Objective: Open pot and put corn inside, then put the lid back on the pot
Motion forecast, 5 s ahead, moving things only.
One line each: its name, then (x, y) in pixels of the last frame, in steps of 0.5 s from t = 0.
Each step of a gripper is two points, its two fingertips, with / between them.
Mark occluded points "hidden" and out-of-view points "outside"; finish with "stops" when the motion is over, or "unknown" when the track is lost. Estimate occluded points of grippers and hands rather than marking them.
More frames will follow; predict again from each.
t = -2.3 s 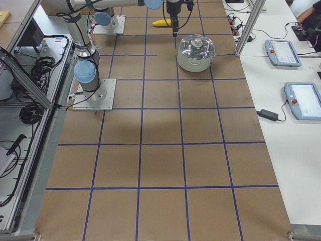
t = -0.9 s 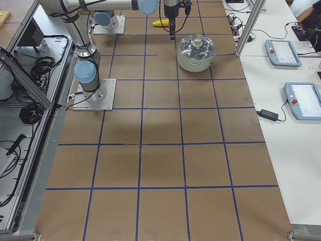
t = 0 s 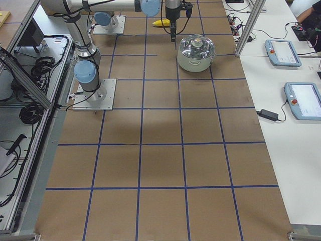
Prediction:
glass pot lid: (197, 47) (197, 47) (197, 47) (197, 47) (197, 47) (197, 47) (197, 47) (198, 47) (202, 49) (207, 53) (212, 58)
robot's left gripper: outside outside outside outside outside outside outside outside outside outside (170, 0)/(171, 6)
robot's right gripper: (173, 32)/(173, 41) (178, 26)/(179, 36) (187, 27)/(189, 36) (196, 34)/(198, 43) (198, 35)/(201, 44) (197, 37)/(201, 45) (197, 38)/(200, 46) (197, 40)/(199, 45) (200, 33)/(203, 38) (205, 31)/(209, 36) (212, 53)/(215, 58)

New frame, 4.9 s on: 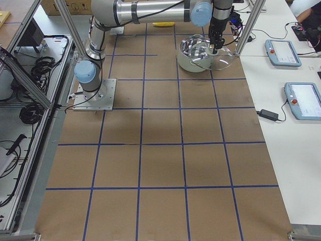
glass pot lid: (212, 55) (213, 67) (214, 78) (214, 79) (214, 80) (214, 80) (214, 80) (214, 79) (214, 78) (215, 76) (212, 62)
yellow corn cob: (164, 23) (164, 23) (164, 23) (164, 22) (169, 22) (177, 21) (186, 20) (190, 28) (193, 39) (196, 50) (196, 52)
robot's left gripper: outside/(170, 2) (170, 10)/(170, 16) (167, 17)/(167, 22) (167, 20)/(167, 24) (171, 18)/(171, 20) (180, 12)/(180, 14) (190, 15)/(192, 17) (196, 29)/(197, 31) (200, 39)/(201, 41) (200, 36)/(203, 42) (200, 25)/(204, 31)
robot's right gripper: (211, 48)/(215, 53) (213, 65)/(215, 71) (215, 71)/(217, 77) (215, 72)/(217, 79) (215, 72)/(217, 79) (215, 73)/(217, 79) (216, 73)/(218, 79) (216, 73)/(218, 79) (215, 73)/(217, 79) (216, 70)/(218, 76) (214, 55)/(216, 61)

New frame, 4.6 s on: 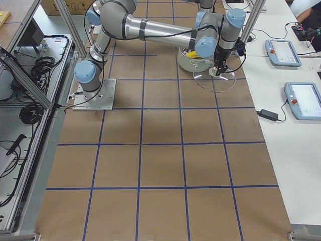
glass pot lid: (215, 76) (211, 59) (205, 51) (200, 45) (198, 46) stops
robot's left gripper: (200, 35)/(204, 41) (199, 21)/(202, 27) (190, 4)/(191, 10) outside/(179, 0) outside stops
robot's right gripper: (216, 68)/(218, 75) (213, 51)/(215, 57) (207, 41)/(209, 46) (201, 37)/(202, 42) (199, 39)/(200, 43) stops

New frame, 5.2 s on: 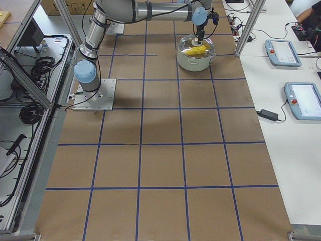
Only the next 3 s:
robot's right gripper: (198, 36)/(199, 43) (200, 34)/(201, 42) (196, 30)/(196, 39) (180, 30)/(180, 40) (174, 33)/(176, 43) (174, 34)/(176, 44) (175, 36)/(177, 46)

